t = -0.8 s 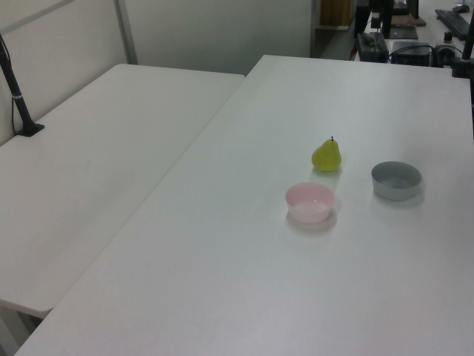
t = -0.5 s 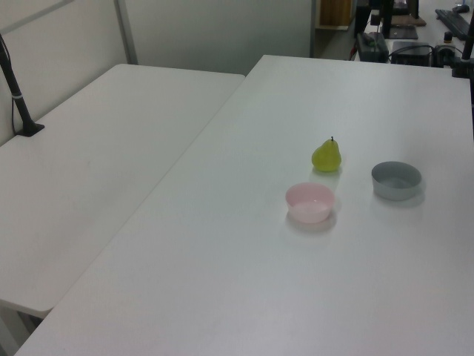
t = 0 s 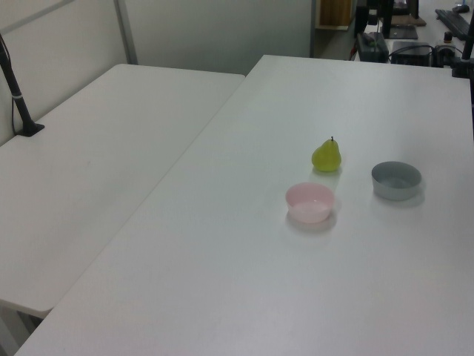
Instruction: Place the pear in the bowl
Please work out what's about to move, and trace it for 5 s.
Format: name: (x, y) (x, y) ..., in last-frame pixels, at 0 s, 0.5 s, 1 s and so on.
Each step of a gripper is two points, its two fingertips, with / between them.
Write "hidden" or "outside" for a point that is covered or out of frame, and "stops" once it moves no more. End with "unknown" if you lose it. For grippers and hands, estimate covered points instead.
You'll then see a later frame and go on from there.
green pear: (327, 156) (327, 156) (327, 156) (327, 156) (327, 156) (326, 152) (323, 144) (325, 124) (323, 122) (316, 158) (310, 177)
gripper: (382, 17)/(373, 25) (362, 27)/(354, 36) (336, 77)/(331, 90) (329, 127)/(327, 145) (331, 140)/(330, 160) (329, 150)/(328, 166) (326, 144)/(324, 159) (334, 104)/(330, 119) (324, 115)/(321, 130) (320, 158)/(315, 176) (316, 173)/(310, 192)

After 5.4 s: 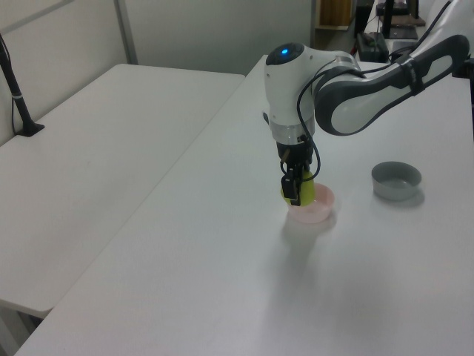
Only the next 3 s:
green pear: (298, 188) (298, 192) (303, 192) (304, 196) stops
gripper: (304, 186)/(296, 205) (305, 191)/(297, 210) (306, 187)/(299, 206) (311, 188)/(304, 212) (305, 154)/(295, 177) (328, 74)/(314, 91) (353, 49)/(340, 62)

